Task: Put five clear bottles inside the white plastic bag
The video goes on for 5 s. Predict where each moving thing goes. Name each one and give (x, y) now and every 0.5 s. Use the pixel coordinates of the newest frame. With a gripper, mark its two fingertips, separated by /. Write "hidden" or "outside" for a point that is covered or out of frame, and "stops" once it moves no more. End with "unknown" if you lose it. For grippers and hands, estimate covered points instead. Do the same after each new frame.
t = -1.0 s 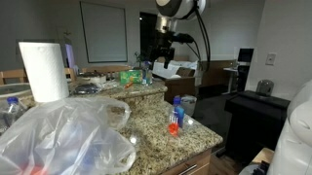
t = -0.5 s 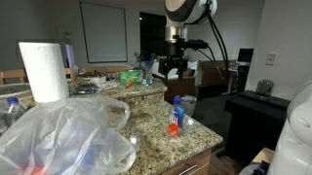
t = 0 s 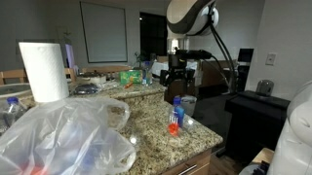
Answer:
clear Fiji water bottle with blue cap: (176, 117) (176, 117) (177, 119) (178, 119) (178, 119) (178, 119) (177, 119) (167, 109) (137, 112) (100, 120) (69, 129)
translucent white plastic bag: (67, 138) (67, 138) (67, 138) (67, 138) (67, 138) (67, 138) (67, 138) (67, 138) (67, 138) (62, 136) (54, 137)
gripper: (185, 93)/(168, 95) (183, 99)/(168, 101) (179, 105)/(172, 106) (179, 101)/(174, 102) (182, 98)/(168, 100) (185, 101)/(170, 103) (182, 104)/(175, 105) (174, 94)/(167, 94) (151, 97)/(144, 93) (120, 105)/(114, 100) (92, 116)/(86, 110)

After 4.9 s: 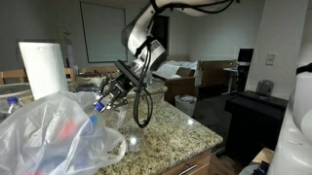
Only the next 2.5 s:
clear Fiji water bottle with blue cap: (78, 125) (44, 142) (48, 150) (51, 152) stops
translucent white plastic bag: (57, 136) (47, 141) (45, 142) (47, 142) (49, 142) (50, 141)
gripper: (100, 112)/(95, 106) (71, 126)/(64, 120) (78, 133)/(68, 125) (89, 134)/(71, 120) (104, 120)/(86, 109) (147, 90)/(131, 86)

